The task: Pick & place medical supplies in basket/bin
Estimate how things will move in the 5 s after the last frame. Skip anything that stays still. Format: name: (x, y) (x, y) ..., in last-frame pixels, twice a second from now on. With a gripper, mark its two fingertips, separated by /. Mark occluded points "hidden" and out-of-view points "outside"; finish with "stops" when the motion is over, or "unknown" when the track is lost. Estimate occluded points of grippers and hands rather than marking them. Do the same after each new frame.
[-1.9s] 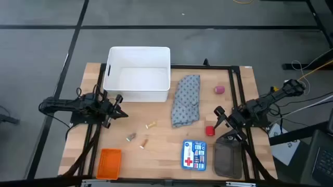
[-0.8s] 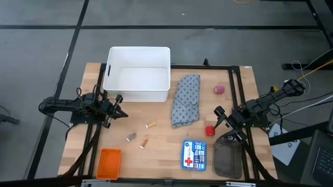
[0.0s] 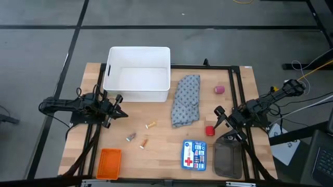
robot's left gripper: (129, 115)/(129, 115) (129, 114)/(129, 114) (126, 110)/(126, 110) (127, 100)/(127, 101) (129, 101)/(129, 102) (134, 106)/(133, 113) (144, 116)/(143, 124) (146, 118)/(147, 126) (146, 119)/(149, 125) (146, 119)/(149, 125) (146, 122)/(149, 128)
robot's right gripper: (219, 138)/(213, 130) (211, 125)/(208, 117) (205, 111)/(205, 104) (203, 112)/(203, 105) (203, 112)/(204, 104) stops

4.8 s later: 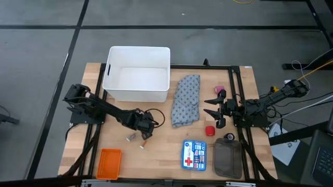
yellow pill bottle with white cap: hidden hidden hidden (138, 136) hidden hidden hidden hidden (110, 157) stops
robot's left gripper: (146, 121)/(149, 126) (147, 123)/(149, 128) (145, 124)/(146, 127) (141, 133)/(141, 136) (124, 140)/(123, 143) (110, 151)/(109, 155) (109, 153)/(109, 157) (113, 149)/(112, 157) (125, 129)/(127, 135) (126, 129)/(129, 135) (129, 136)/(132, 142)

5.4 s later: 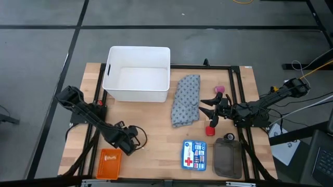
robot's left gripper: (130, 134)/(132, 140) (129, 135)/(131, 140) (124, 137)/(125, 140) (123, 138)/(123, 141) (115, 155)/(114, 159) (107, 162)/(106, 165) (108, 157)/(107, 163) (108, 156)/(107, 163) (119, 149)/(119, 156) (134, 137)/(137, 143) (140, 136)/(144, 140)

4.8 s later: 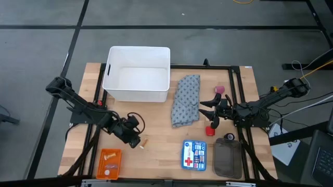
robot's left gripper: (136, 134)/(139, 139) (144, 140)/(148, 144) (144, 145)/(150, 148) (141, 147)/(146, 151) (139, 145)/(145, 148) (139, 147)/(144, 150) (140, 147)/(143, 149) (139, 152)/(141, 155) (120, 165)/(123, 168) (102, 170)/(105, 172) (102, 165)/(105, 167)
robot's right gripper: (199, 110)/(200, 103) (198, 114)/(199, 107) (198, 121)/(198, 113) stops

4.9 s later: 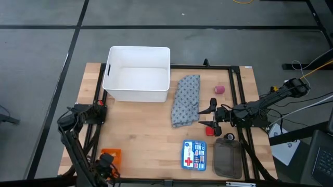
robot's left gripper: (102, 165)/(105, 167) (104, 166)/(107, 168) (104, 167)/(108, 169) (101, 163)/(109, 168) (125, 152)/(130, 158) (164, 144)/(166, 152) (188, 130)/(188, 137) (181, 122)/(182, 128) (167, 122)/(167, 128) (166, 126)/(165, 133) (165, 127)/(165, 133)
robot's right gripper: (198, 122)/(198, 114) (198, 122)/(198, 114) (198, 122)/(198, 114) (198, 122)/(198, 114) (199, 119)/(199, 111) (198, 115)/(198, 108) (202, 97)/(206, 92) (217, 87)/(223, 85) (217, 87)/(225, 85) (216, 88)/(224, 86) (213, 90)/(223, 88)

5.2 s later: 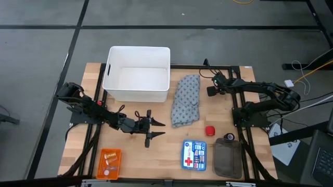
pink bandage roll: hidden hidden hidden hidden (211, 148) (222, 153) (223, 157) (223, 158) hidden (223, 160) (223, 160)
robot's right gripper: (214, 90)/(222, 89) (212, 92)/(219, 90) (196, 91)/(202, 88) (193, 120)/(195, 114) (211, 155)/(211, 148) (224, 159)/(227, 152) (226, 162)/(230, 152) (222, 164)/(224, 154) (214, 144)/(214, 132) (209, 136)/(209, 125) (209, 133)/(208, 123)

